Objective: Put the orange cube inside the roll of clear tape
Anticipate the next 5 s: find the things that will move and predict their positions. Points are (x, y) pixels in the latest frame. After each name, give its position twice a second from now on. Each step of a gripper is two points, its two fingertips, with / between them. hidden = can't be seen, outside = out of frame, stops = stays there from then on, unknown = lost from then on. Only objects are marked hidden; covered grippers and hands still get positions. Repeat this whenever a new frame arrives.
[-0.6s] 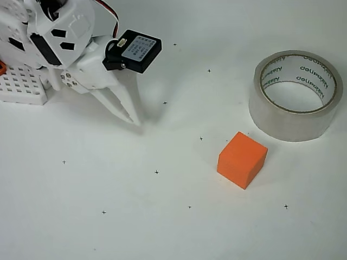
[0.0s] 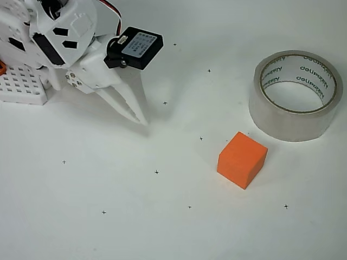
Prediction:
orange cube: (242, 160) (242, 160) (242, 160) (242, 160) (242, 160) (242, 160) (242, 160) (242, 160) (243, 160) (247, 152) (258, 127)
white robot gripper: (141, 123)/(147, 125) (142, 125)/(148, 127) (143, 126)/(149, 129) (167, 129)/(188, 132) (192, 133)/(228, 135) (199, 142)/(242, 147) (205, 150)/(255, 158) (208, 151)/(263, 161) (216, 155)/(267, 164) (227, 152)/(269, 159) (238, 130)/(280, 132)

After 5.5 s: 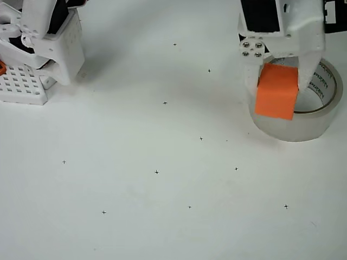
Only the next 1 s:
orange cube: (278, 91) (292, 71) (308, 61)
white robot gripper: (255, 96)/(301, 91) (271, 77)/(315, 70) (287, 70)/(330, 60)

